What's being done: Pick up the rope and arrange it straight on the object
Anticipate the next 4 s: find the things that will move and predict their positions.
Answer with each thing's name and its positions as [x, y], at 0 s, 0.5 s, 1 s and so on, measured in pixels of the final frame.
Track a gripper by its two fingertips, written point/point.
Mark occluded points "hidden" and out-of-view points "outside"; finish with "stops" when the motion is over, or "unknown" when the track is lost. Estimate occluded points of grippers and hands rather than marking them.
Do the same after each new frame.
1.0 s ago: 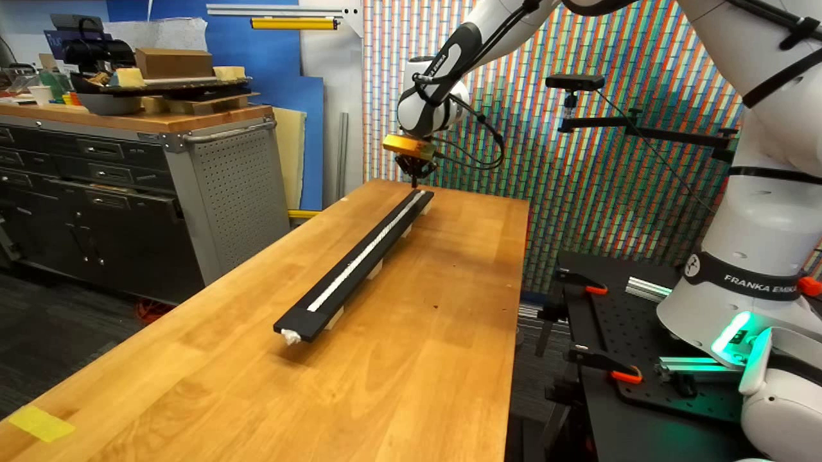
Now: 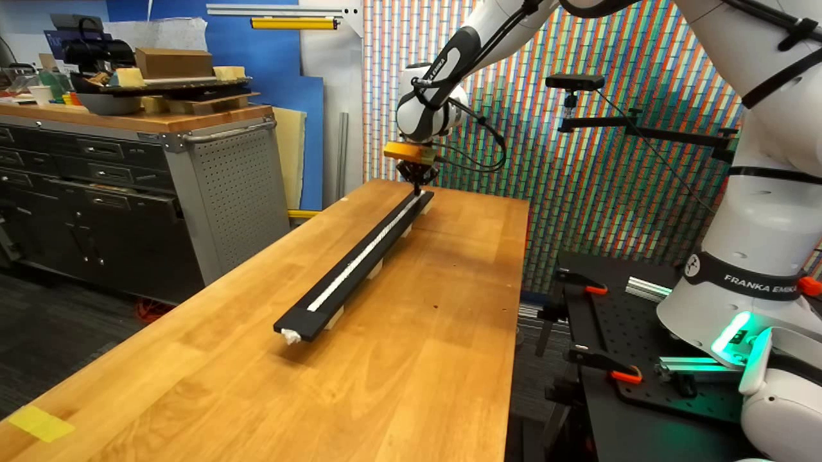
gripper: [418, 194]/[418, 194] [419, 195]/[419, 195] [418, 196]/[417, 195] [416, 195]/[416, 195] [412, 189]/[411, 189] [406, 186]/[406, 186] [407, 180]/[406, 180] [424, 173]/[421, 174] [429, 173]/[423, 175]

